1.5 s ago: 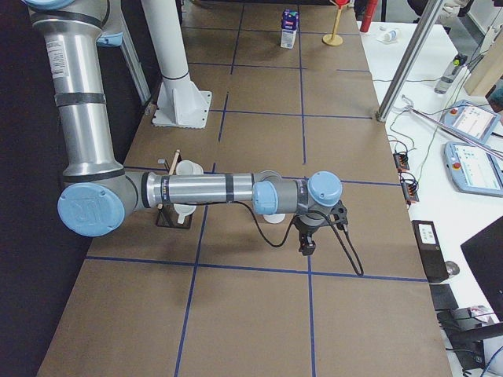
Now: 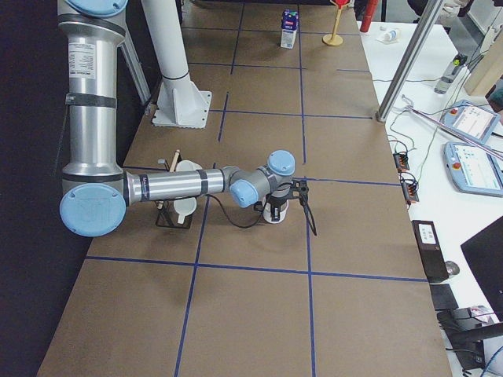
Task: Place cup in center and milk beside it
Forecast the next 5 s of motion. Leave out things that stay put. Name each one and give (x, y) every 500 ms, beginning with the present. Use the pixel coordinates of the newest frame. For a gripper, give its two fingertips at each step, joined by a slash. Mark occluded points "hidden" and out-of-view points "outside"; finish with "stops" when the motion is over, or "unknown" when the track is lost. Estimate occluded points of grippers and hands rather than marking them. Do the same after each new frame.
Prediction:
white mug with dark handle: (273, 210) (279, 190) (286, 146) (290, 109) (289, 111) stops
blue and white milk carton: (289, 29) (289, 29) (289, 29) (289, 29) (289, 29) (289, 29) (289, 29) (289, 29) (292, 32) (298, 39) (304, 47)
right gripper: (275, 220)/(275, 216) (281, 199)/(282, 196) (287, 153)/(288, 149) (291, 114)/(292, 110) (290, 116)/(292, 113) (293, 124)/(295, 121) (300, 138)/(301, 135) (306, 153)/(308, 148) (310, 161)/(311, 156) stops
left gripper: outside outside outside outside outside outside outside outside (295, 16)/(295, 13) (301, 24)/(301, 21) (306, 32)/(306, 29)

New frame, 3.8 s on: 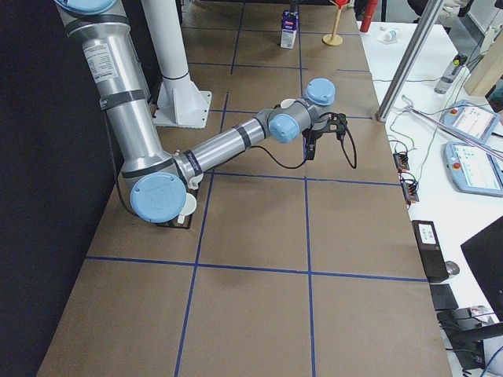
blue and white milk carton: (289, 29) (295, 36) (301, 43) (303, 54) (301, 69) (299, 85) (298, 93) stops
right gripper: (310, 160)/(311, 156) (310, 162)/(312, 157) (310, 163)/(312, 159) (310, 164)/(312, 159) (310, 164)/(312, 159) (310, 164)/(312, 159) (312, 164)/(314, 160) (319, 172)/(320, 167) (330, 193)/(330, 188) (331, 216)/(335, 212) (332, 238)/(339, 236)
left gripper: (292, 13)/(292, 9) (298, 20)/(298, 17) (304, 28)/(304, 25) (306, 39)/(306, 36) (304, 55)/(304, 51) (302, 70)/(302, 66) (304, 72)/(304, 69) (308, 51)/(308, 47) (310, 25)/(310, 21) outside outside

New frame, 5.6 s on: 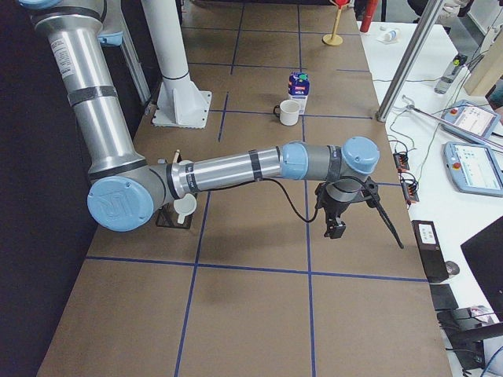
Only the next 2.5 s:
right gripper: (332, 239)/(340, 236) (327, 251)/(334, 249) (323, 261)/(330, 258) (321, 263)/(328, 261) (319, 265)/(326, 263) (317, 267)/(325, 265)

